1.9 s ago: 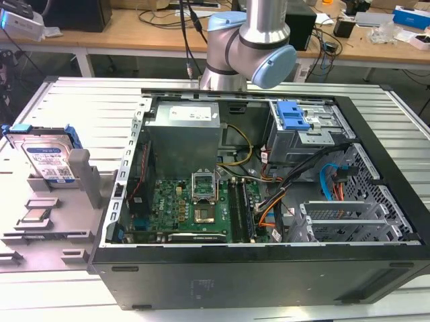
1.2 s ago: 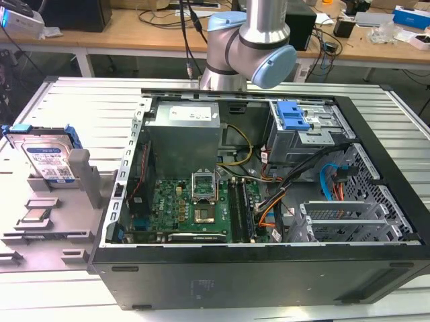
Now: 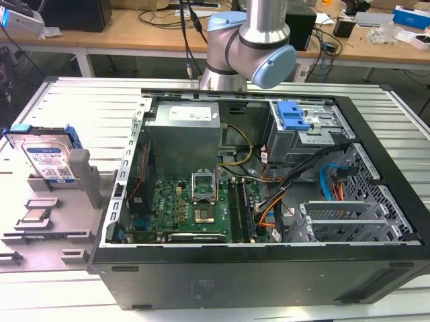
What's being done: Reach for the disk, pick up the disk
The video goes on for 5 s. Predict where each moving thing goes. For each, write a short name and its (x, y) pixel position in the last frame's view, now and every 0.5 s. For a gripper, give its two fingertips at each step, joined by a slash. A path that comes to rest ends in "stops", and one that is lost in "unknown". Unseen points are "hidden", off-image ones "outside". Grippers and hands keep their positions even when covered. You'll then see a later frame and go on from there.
gripper: (13, 129)/(9, 134) (16, 122)/(4, 140) (18, 120)/(5, 138) (20, 116)/(8, 134) (21, 118)/(10, 136) (23, 120)/(11, 138) (24, 123)/(13, 141) (26, 125)/(14, 143) (30, 130)/(19, 148) (35, 135)/(25, 152) (38, 138)/(28, 156)

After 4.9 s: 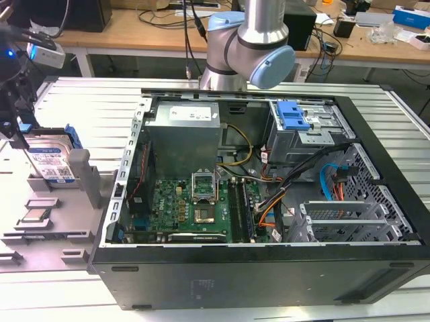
gripper: (37, 138)/(27, 155) (39, 140)/(29, 158) (41, 144)/(31, 161) (42, 145)/(32, 163) (42, 146)/(33, 163) (42, 146)/(33, 163) (41, 150)/(35, 161) stops

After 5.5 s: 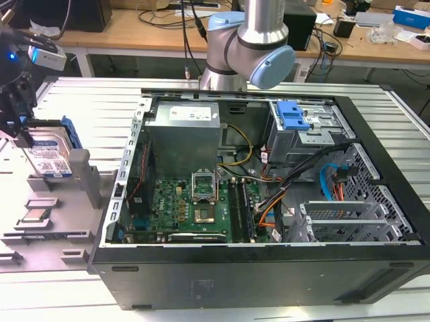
hard disk in blue caddy: (46, 149) (43, 143) (41, 138) (39, 133) (37, 128) (35, 123) (33, 119) (31, 114) (28, 107) (26, 102) (23, 93)
gripper: (37, 143)/(31, 153) (33, 137)/(27, 147) (30, 130)/(23, 141) (27, 125)/(20, 136) (24, 119)/(17, 130) (20, 114)/(13, 124) (17, 108)/(9, 118) (14, 103)/(6, 114) (10, 96)/(2, 106) (5, 88)/outside outside

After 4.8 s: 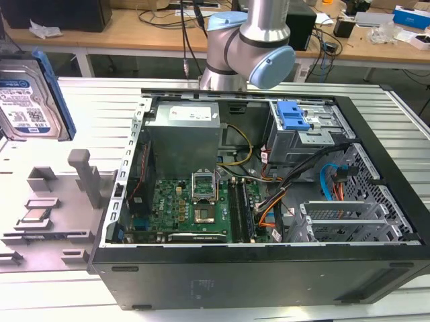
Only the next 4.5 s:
hard disk in blue caddy: (25, 99) (20, 84) (16, 74) (13, 66) (11, 58) (9, 50) (7, 42) (6, 37) (7, 37) (14, 37)
gripper: (3, 85)/outside outside outside outside outside outside outside outside outside outside

